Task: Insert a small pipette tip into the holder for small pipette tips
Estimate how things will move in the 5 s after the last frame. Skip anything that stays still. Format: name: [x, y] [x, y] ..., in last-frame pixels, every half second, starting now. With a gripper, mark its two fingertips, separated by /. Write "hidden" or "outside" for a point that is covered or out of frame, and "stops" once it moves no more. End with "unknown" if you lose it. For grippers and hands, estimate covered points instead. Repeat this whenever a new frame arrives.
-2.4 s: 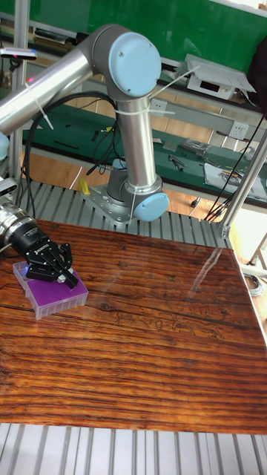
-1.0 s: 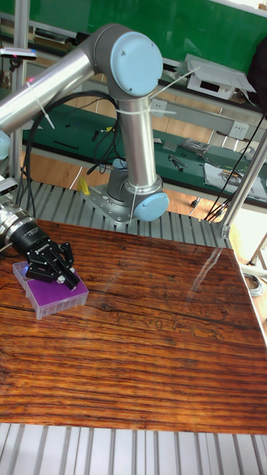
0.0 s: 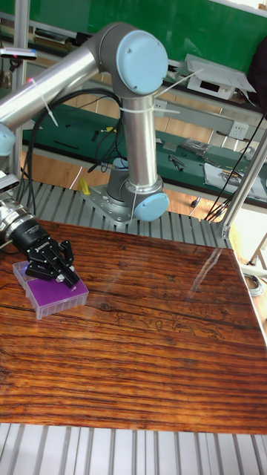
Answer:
black two-finger gripper: [71, 286]/[78, 280] [69, 284]/[76, 279] [67, 283]/[75, 277] [66, 281]/[73, 275] [50, 286]/[56, 282] [34, 291]/[39, 289] [21, 296]/[26, 294] [22, 296]/[27, 294] [23, 296]/[28, 294] [34, 299]/[38, 297] [45, 300]/[50, 299]

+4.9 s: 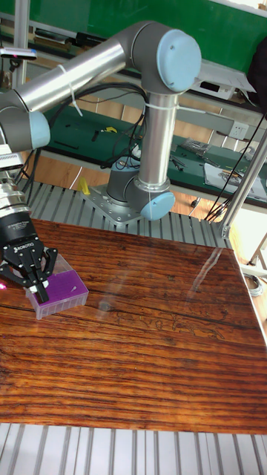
black two-finger gripper: [42, 301]/[47, 300] [56, 297]/[61, 295] [69, 292]/[75, 291] [71, 292]/[76, 291] [72, 293]/[77, 291] [78, 296]/[83, 295] [84, 300]/[89, 299] [88, 303]/[92, 302] [84, 300]/[89, 299] [82, 298]/[85, 296] [81, 296]/[85, 295]

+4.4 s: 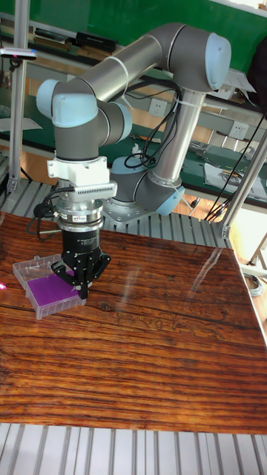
black two-finger gripper: [82, 298]/[86, 297] [81, 297]/[85, 295] [81, 295]/[85, 294] [81, 294]/[84, 293] [80, 293]/[84, 292] [80, 293]/[83, 292] [79, 293]/[82, 291] [79, 292]/[82, 291] [80, 291]/[83, 290] stops

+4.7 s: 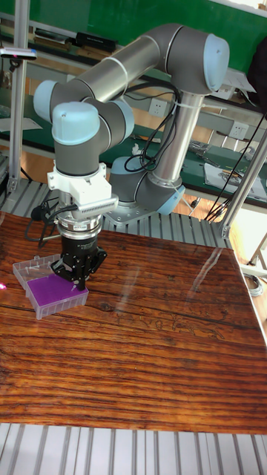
black two-finger gripper: [80, 290]/[83, 288] [78, 289]/[82, 288] [77, 288]/[80, 287] [76, 288]/[79, 287] [80, 288]/[83, 287] [80, 290]/[84, 289] [78, 294]/[81, 293] [76, 298]/[79, 296] [73, 295]/[77, 293] [77, 290]/[80, 290] [72, 289]/[75, 289]

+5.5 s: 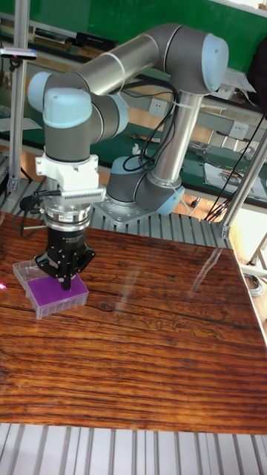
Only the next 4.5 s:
black two-finger gripper: [65, 289]/[69, 288] [66, 289]/[70, 288] [67, 289]/[71, 288] [68, 288]/[72, 288] [66, 282]/[70, 282] [65, 276]/[69, 276] [61, 274]/[65, 274] [59, 274]/[62, 274] [89, 273]/[93, 273] [120, 271]/[124, 271]

